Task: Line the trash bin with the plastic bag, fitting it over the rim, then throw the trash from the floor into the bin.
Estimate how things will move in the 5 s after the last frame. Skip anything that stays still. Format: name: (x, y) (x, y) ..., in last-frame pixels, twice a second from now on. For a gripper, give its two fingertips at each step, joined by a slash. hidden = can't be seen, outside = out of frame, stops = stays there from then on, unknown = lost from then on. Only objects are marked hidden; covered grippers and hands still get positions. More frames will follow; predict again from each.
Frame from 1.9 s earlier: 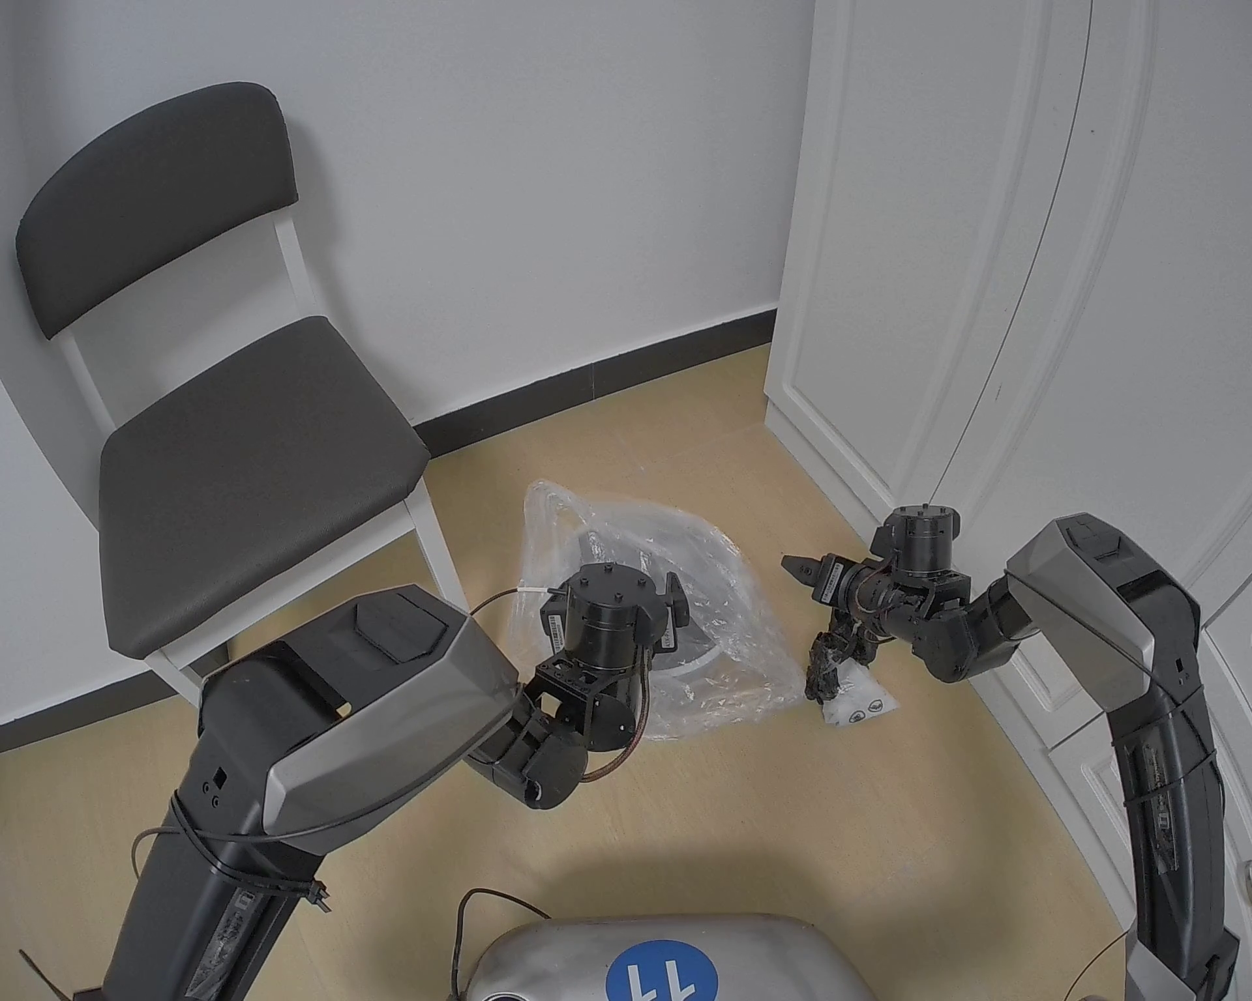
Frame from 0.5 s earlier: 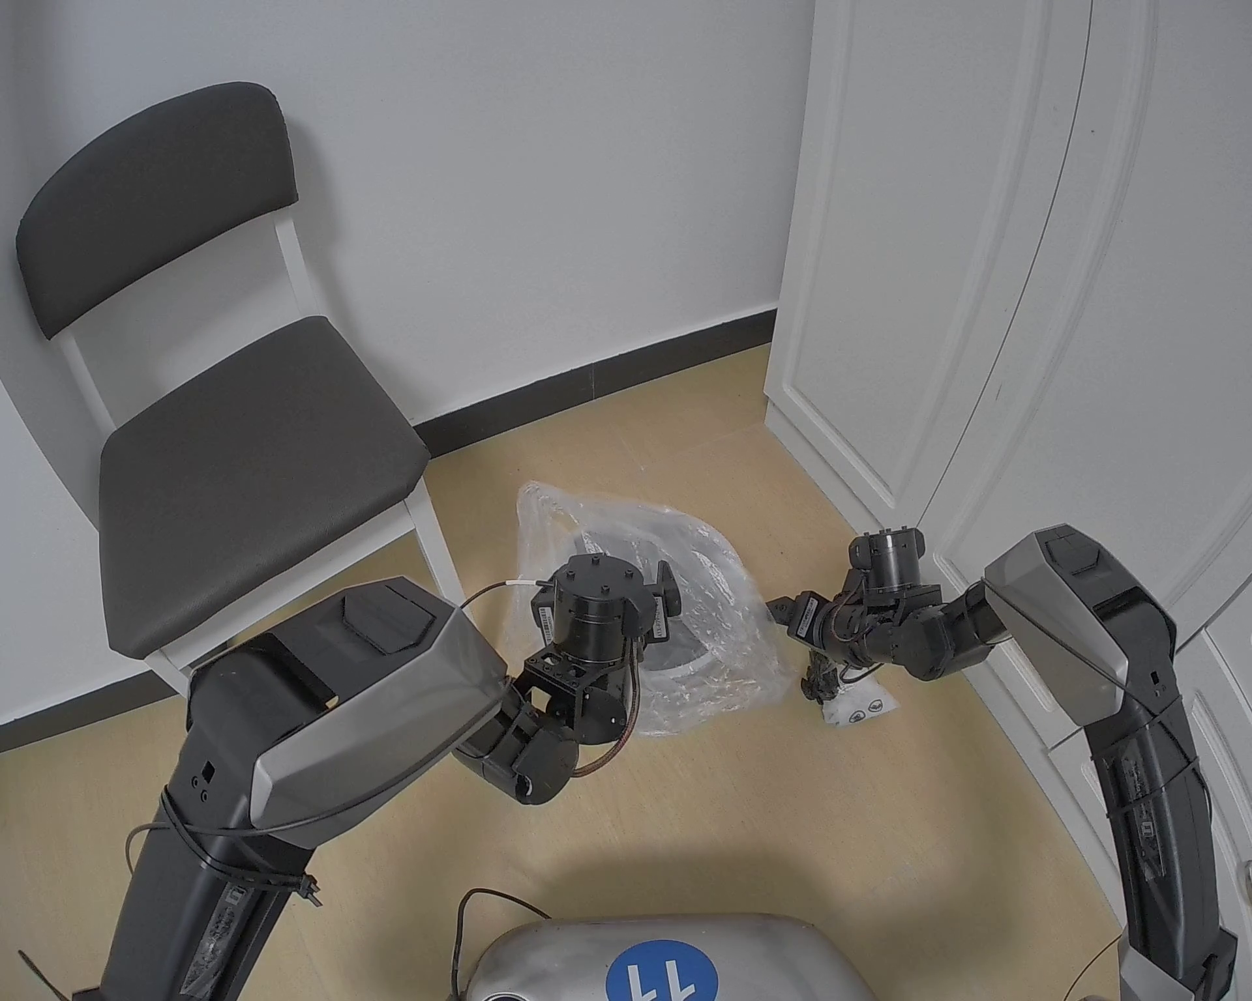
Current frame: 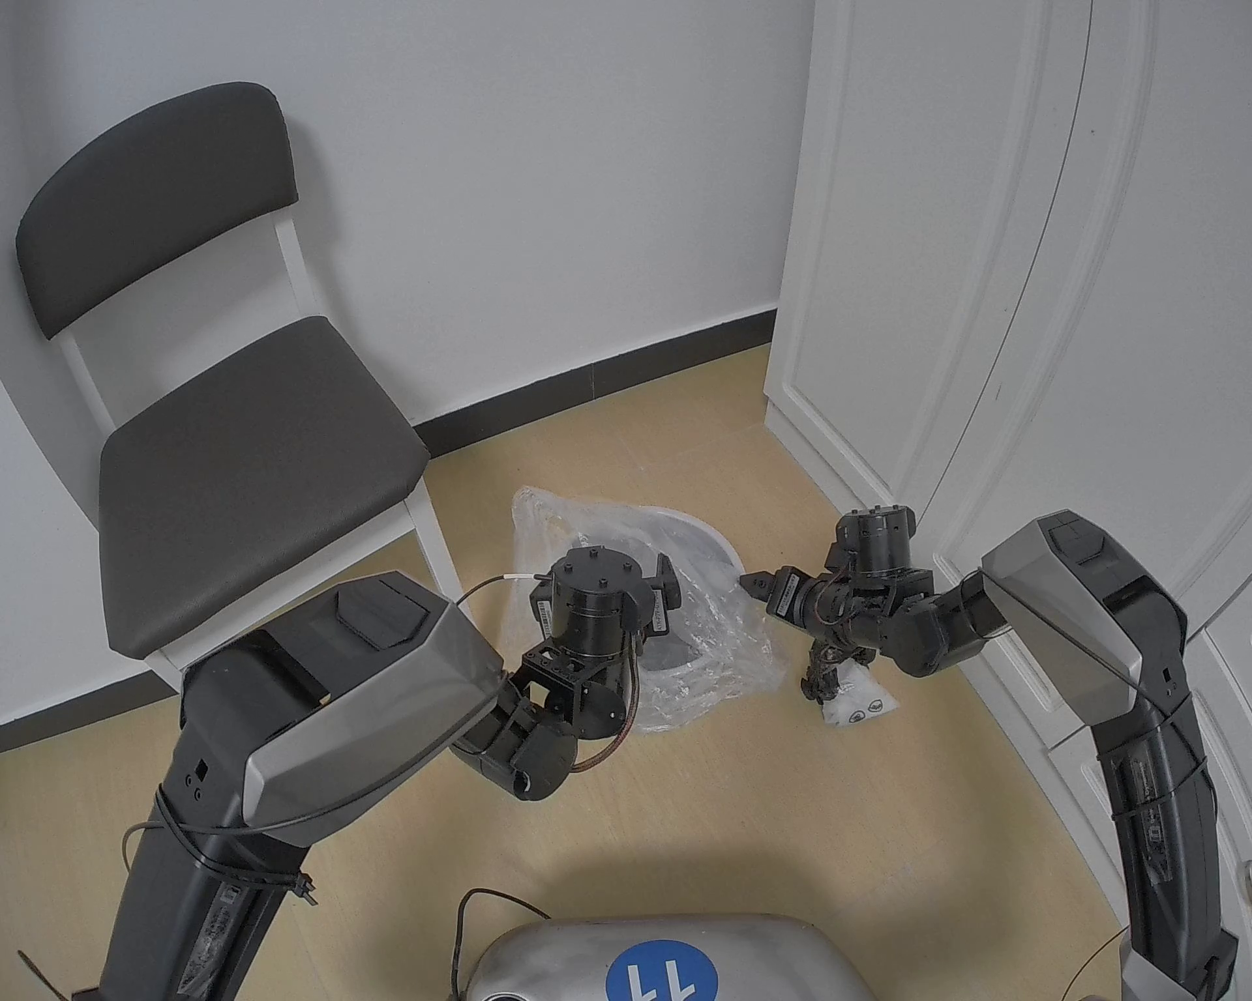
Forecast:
clear plastic bag: (640, 616) (641, 617) (643, 617) (646, 617) (648, 618) (648, 620) (646, 617) (643, 611) (640, 606) (655, 597) (671, 588)
robot's left gripper: (562, 570)/(658, 560) (557, 567)/(653, 556) (557, 565)/(652, 553) (556, 566)/(652, 554) (553, 563)/(649, 551) (546, 555)/(642, 542) (544, 553)/(640, 540) (544, 552)/(640, 539) (544, 553)/(639, 539) (541, 552)/(637, 538) (523, 531)/(619, 514)
robot's right gripper: (733, 585)/(791, 615) (707, 577)/(764, 604) (709, 586)/(765, 611) (711, 586)/(768, 612) (729, 571)/(794, 591) (736, 580)/(810, 580) (688, 649)/(765, 607) (679, 633)/(760, 594) (653, 653)/(734, 611) (706, 605)/(710, 603) (749, 499)/(754, 498)

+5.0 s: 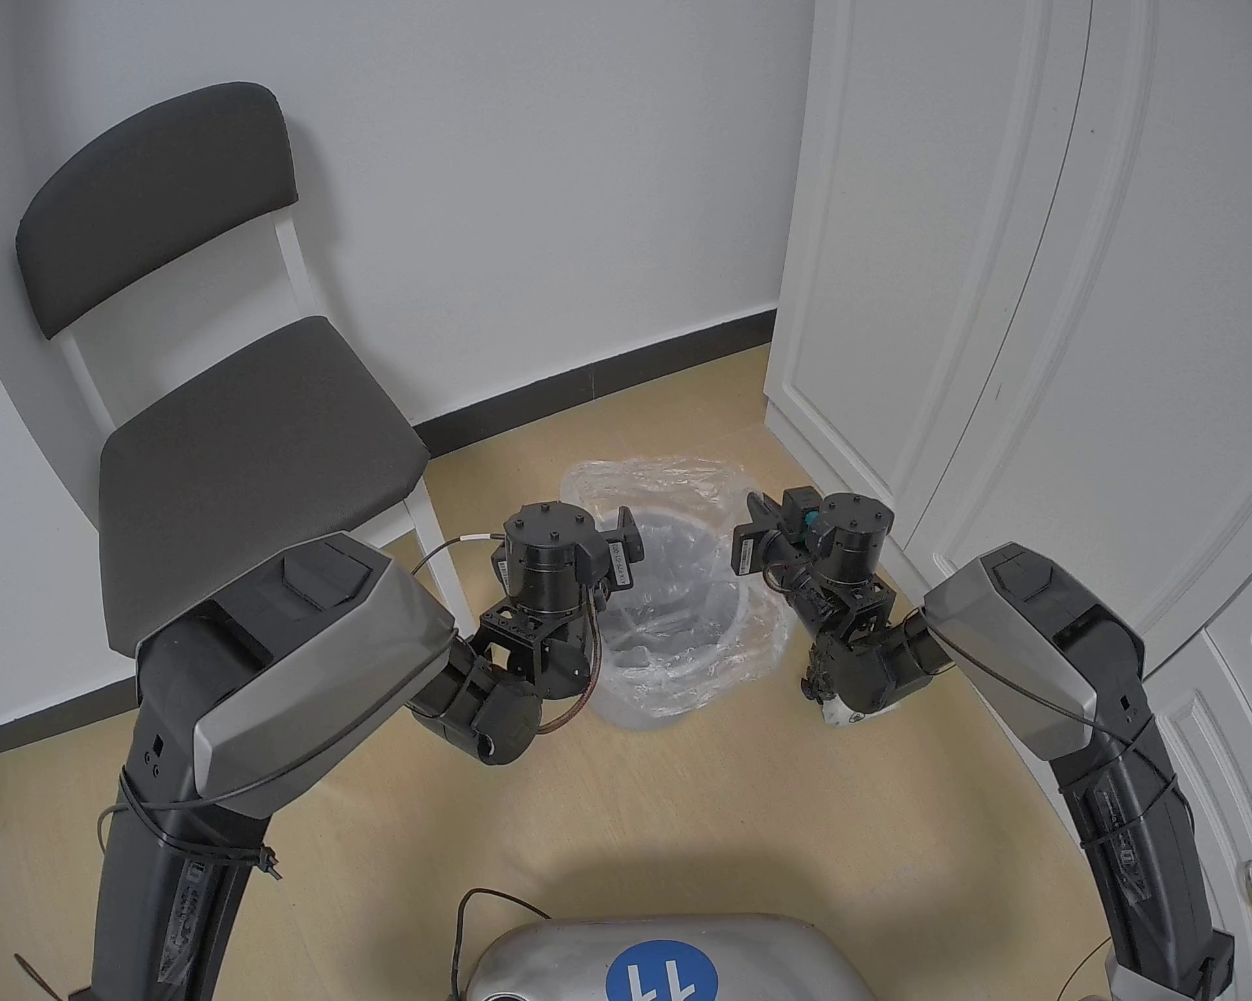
robot's left gripper: (523, 531)/(619, 514) (521, 525)/(617, 508) (522, 525)/(618, 508) (522, 527)/(618, 510) (517, 557)/(614, 552) (460, 572)/(552, 574) (438, 574)/(526, 574) (428, 586)/(513, 589) (429, 573)/(518, 573) (474, 578)/(568, 578) (464, 604)/(552, 606)
robot's right gripper: (749, 499)/(754, 498) (765, 491)/(769, 491) (763, 514)/(767, 513) (728, 496)/(802, 490) (736, 516)/(811, 507) (764, 510)/(839, 502) (769, 514)/(842, 508) (766, 526)/(837, 521) (773, 555)/(842, 550) (769, 527)/(840, 524) (766, 519)/(838, 517)

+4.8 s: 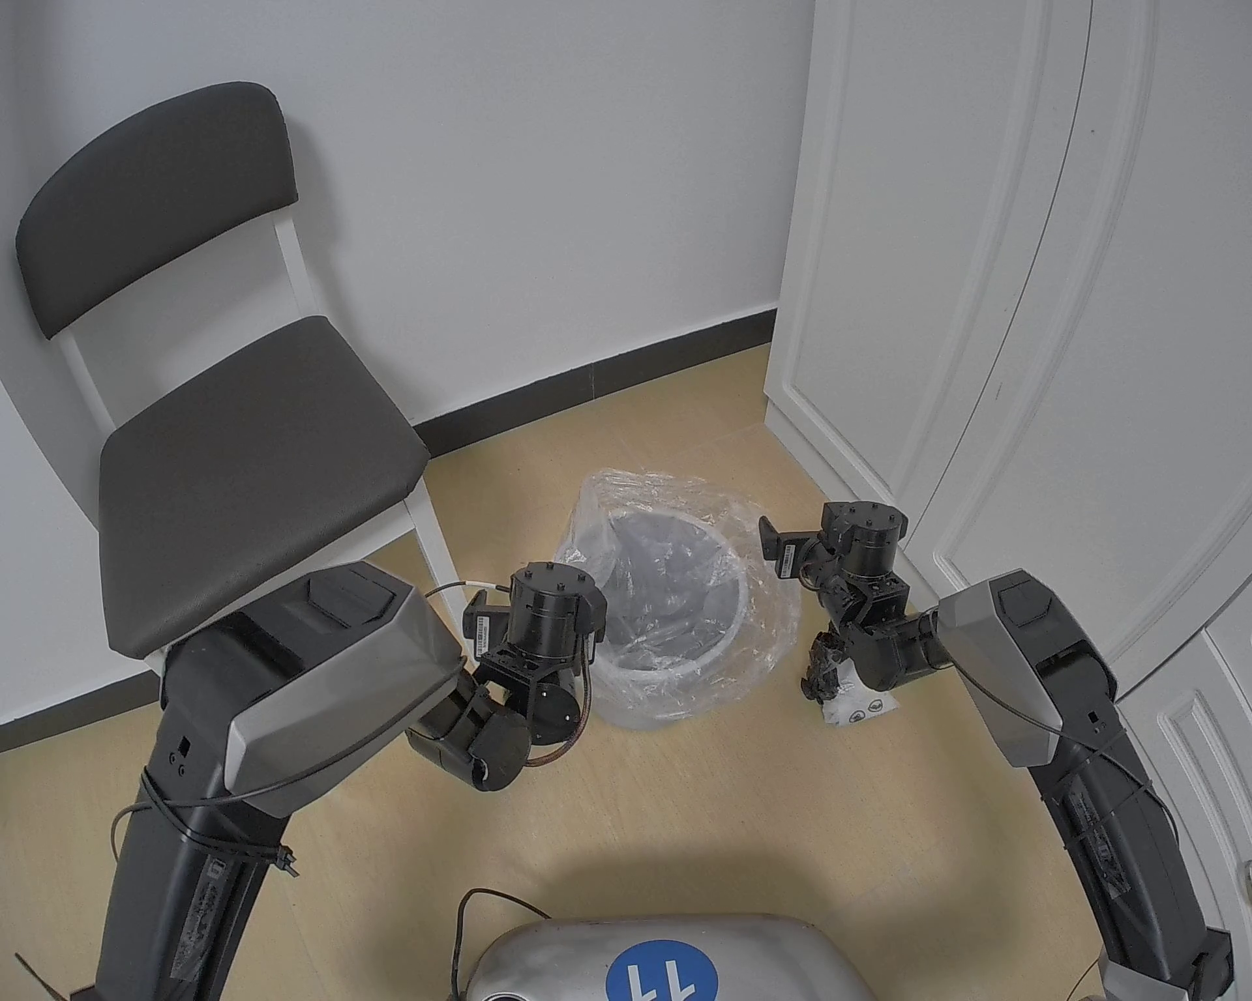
clear plastic bag: (673, 598) (664, 603) (655, 607) (648, 611) (647, 610) (651, 607) (654, 606) (656, 606) (659, 613) (666, 650) (667, 662)
round gray trash bin: (650, 612) (650, 612) (650, 612) (650, 612) (650, 612) (650, 612) (650, 612) (650, 612) (650, 618) (653, 649) (653, 660)
crumpled black plastic: (839, 647) (839, 647) (839, 647) (839, 647) (839, 647) (839, 647) (839, 647) (839, 647) (840, 654) (844, 686) (847, 695)
white printed wrapper: (857, 696) (857, 696) (857, 696) (857, 696) (857, 696) (857, 696) (857, 696) (857, 696) (858, 702) (862, 733) (863, 742)
robot's left gripper: (484, 596)/(576, 599) (437, 609)/(521, 610) (439, 617)/(521, 617) (434, 613)/(514, 609) (429, 607)/(510, 601) (428, 607)/(513, 607) (463, 616)/(559, 636) (473, 563)/(583, 601) (503, 554)/(632, 584) (516, 570)/(644, 606) (535, 522)/(641, 590)
robot's right gripper: (765, 520)/(838, 517) (766, 526)/(838, 522) (763, 552)/(833, 547) (757, 588)/(826, 581) (756, 595)/(825, 587) (764, 588)/(835, 577) (789, 558)/(864, 542) (843, 549)/(925, 526) (903, 564)/(987, 555) (913, 547)/(997, 539) (905, 541)/(986, 534)

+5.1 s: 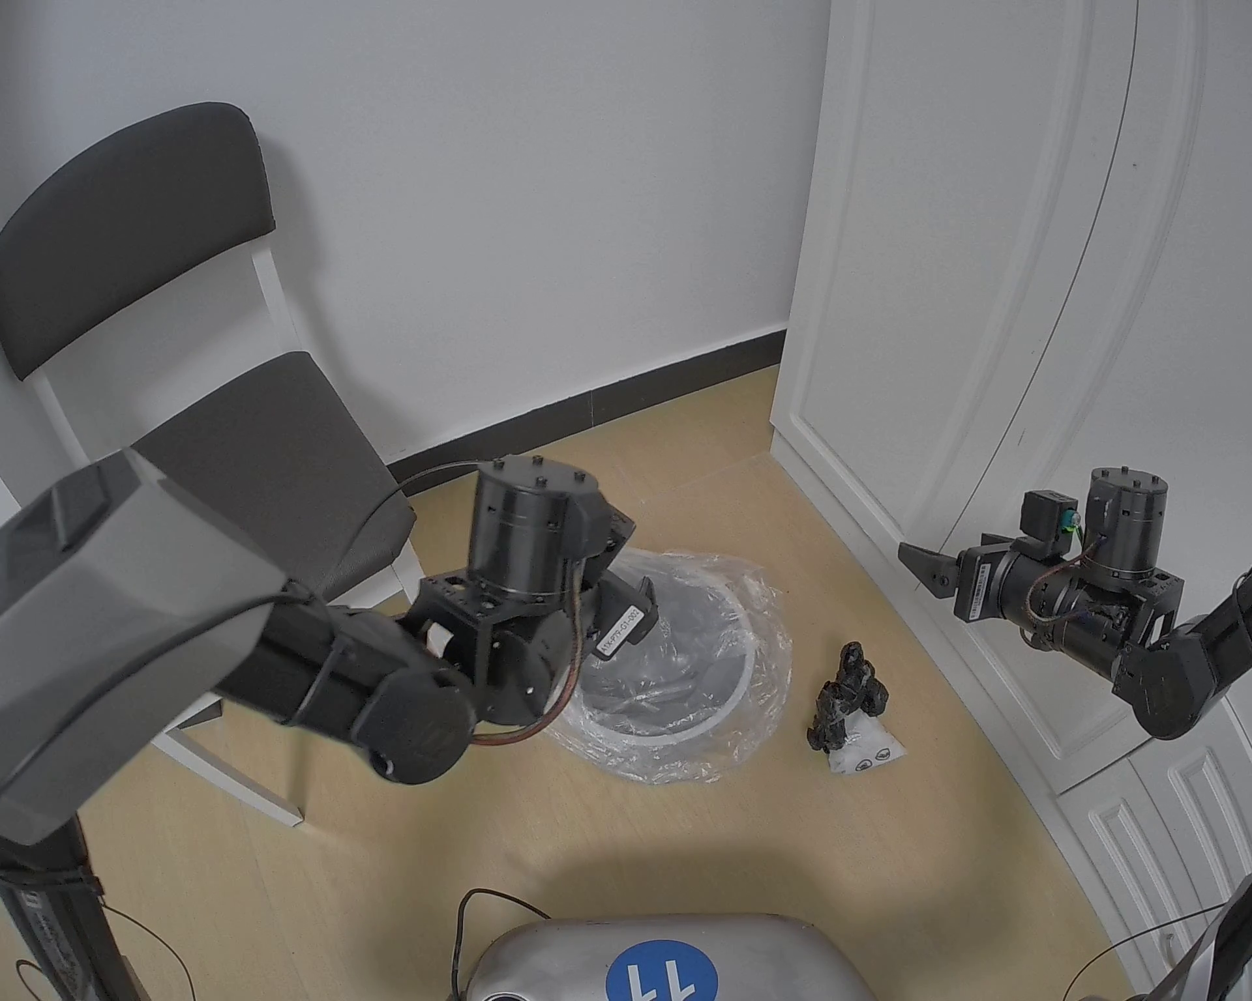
clear plastic bag: (667, 663) (667, 663) (663, 661) (651, 661) (644, 659) (642, 665) (679, 682) stops
round gray trash bin: (653, 661) (653, 661) (653, 661) (653, 661) (653, 661) (653, 661) (694, 676) stops
robot's left gripper: (543, 509)/(641, 582) (566, 521)/(641, 591) (552, 515)/(617, 579) (523, 500)/(584, 557) (493, 498)/(557, 549) (484, 529)/(544, 578) (502, 546)/(564, 593) (495, 560)/(567, 591) (496, 581)/(571, 605) (478, 598)/(551, 621) (501, 579)/(581, 592)
robot's right gripper: (904, 548)/(982, 539) (909, 576)/(978, 566) (908, 581)/(977, 571) (911, 576)/(979, 567) (908, 572)/(976, 563) (903, 580)/(971, 570) (900, 586)/(969, 576) (896, 594)/(964, 584) (893, 603)/(960, 592) (888, 608)/(955, 597) (876, 623)/(942, 610)

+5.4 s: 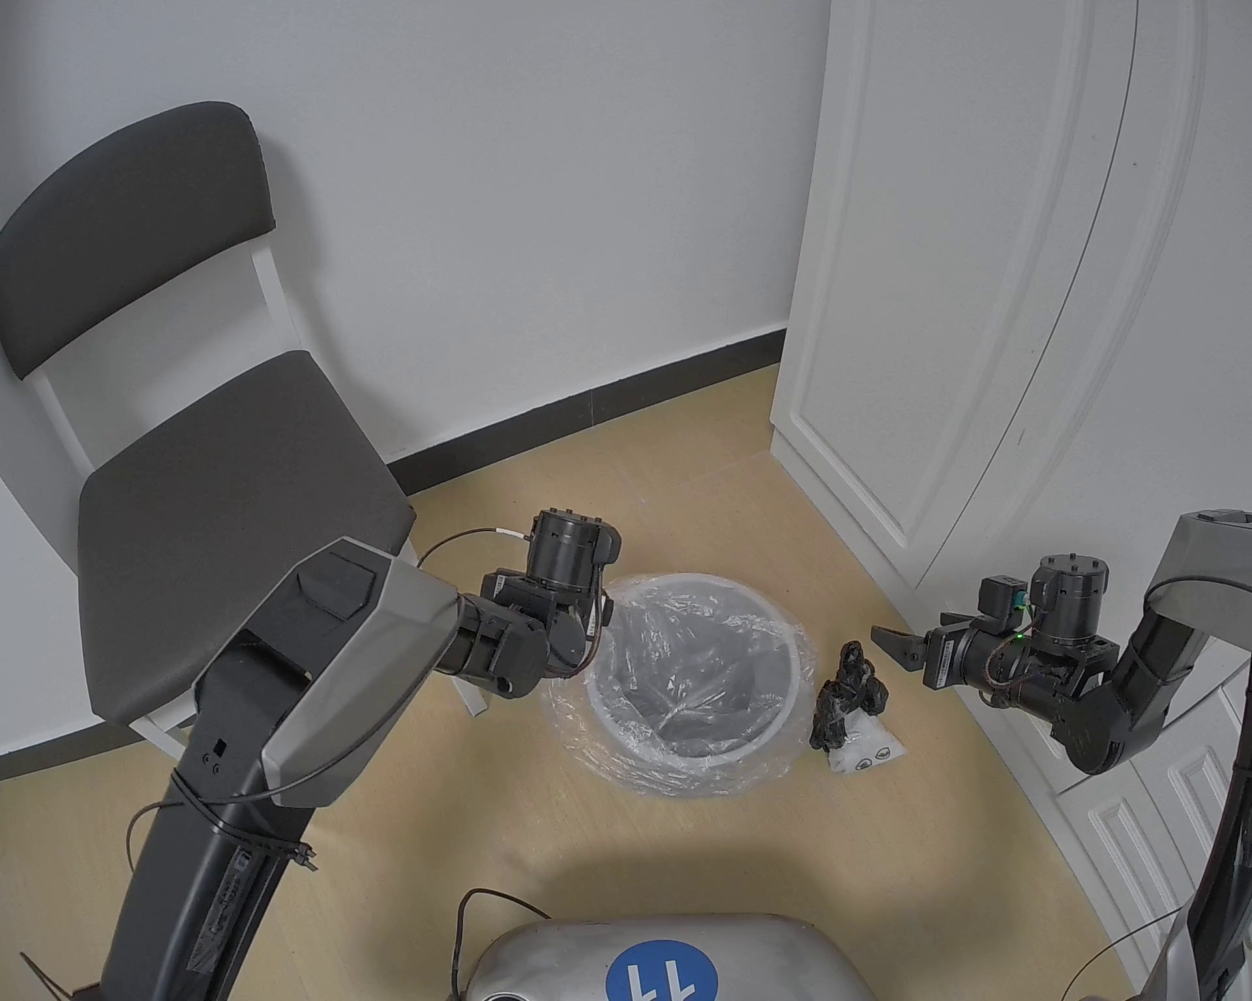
robot's left gripper: (502, 579)/(586, 596) (482, 603)/(575, 624) (469, 586)/(573, 603) (462, 592)/(569, 608) (462, 616)/(565, 634) (465, 645)/(564, 664) (471, 647)/(558, 668) (478, 642)/(558, 664) (486, 630)/(560, 655) (475, 645)/(548, 671) (458, 620)/(540, 640)
robot's right gripper: (875, 631)/(941, 618) (855, 675)/(919, 662) (827, 704)/(889, 699) (821, 644)/(880, 645) (795, 663)/(852, 663) (786, 660)/(843, 661) (791, 658)/(849, 662) (794, 652)/(851, 655) (792, 655)/(850, 657) (791, 661)/(849, 663) (805, 651)/(864, 646)

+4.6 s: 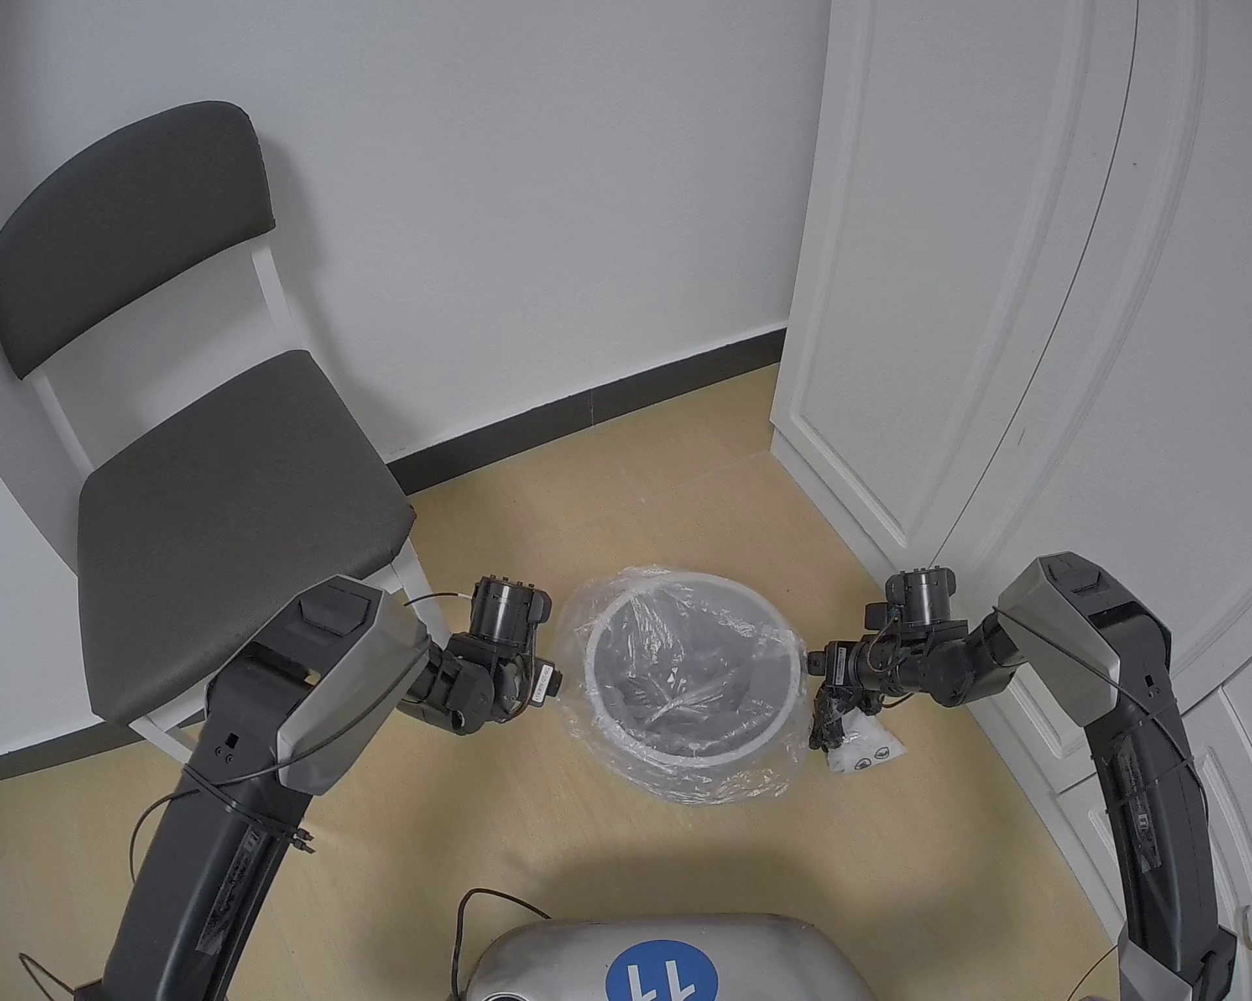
crumpled black plastic: (845, 696) (845, 696) (845, 696) (845, 696) (845, 696) (845, 696) (845, 696) (846, 694) (846, 636) (844, 542) (825, 485)
white printed wrapper: (863, 743) (863, 743) (863, 743) (863, 743) (863, 743) (863, 743) (863, 743) (864, 739) (859, 683) (849, 594) (823, 541)
robot's left gripper: (471, 646)/(545, 671) (457, 611)/(541, 630) (463, 578)/(555, 598) (507, 567)/(612, 593) (511, 581)/(633, 610) (481, 599)/(606, 627) (457, 586)/(581, 611) (457, 586)/(581, 610) (454, 589)/(578, 614) (456, 582)/(584, 608) (464, 588)/(596, 621)
robot's right gripper: (791, 662)/(849, 663) (814, 641)/(874, 636) (862, 600)/(922, 589) (908, 592)/(968, 578) (865, 685)/(923, 672) (850, 673)/(910, 663) (823, 679)/(883, 667) (819, 710)/(869, 697) (858, 683)/(862, 682) (897, 562)/(902, 561) (815, 493)/(822, 490)

